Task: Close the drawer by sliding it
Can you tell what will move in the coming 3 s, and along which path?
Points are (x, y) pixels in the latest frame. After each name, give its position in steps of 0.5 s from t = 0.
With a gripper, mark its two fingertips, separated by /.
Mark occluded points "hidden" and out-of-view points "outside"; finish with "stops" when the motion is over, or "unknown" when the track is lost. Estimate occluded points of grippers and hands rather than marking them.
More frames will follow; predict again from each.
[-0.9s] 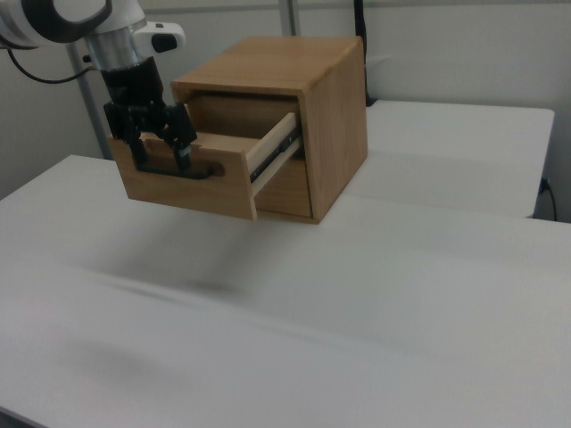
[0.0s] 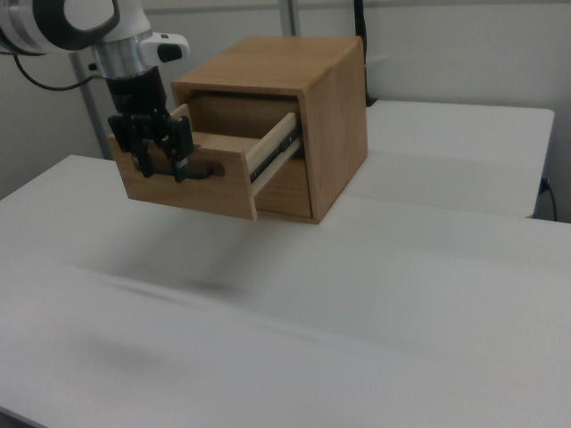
wooden drawer with black handle: (209, 159) (209, 159) (209, 159) (220, 148) (233, 135) (245, 124) (245, 124)
gripper: (182, 178)/(151, 174) (162, 194)/(162, 194) (164, 184)/(164, 184) (189, 155)/(189, 155) (219, 133)/(219, 133) (230, 127)/(230, 127) (224, 145)/(222, 145)

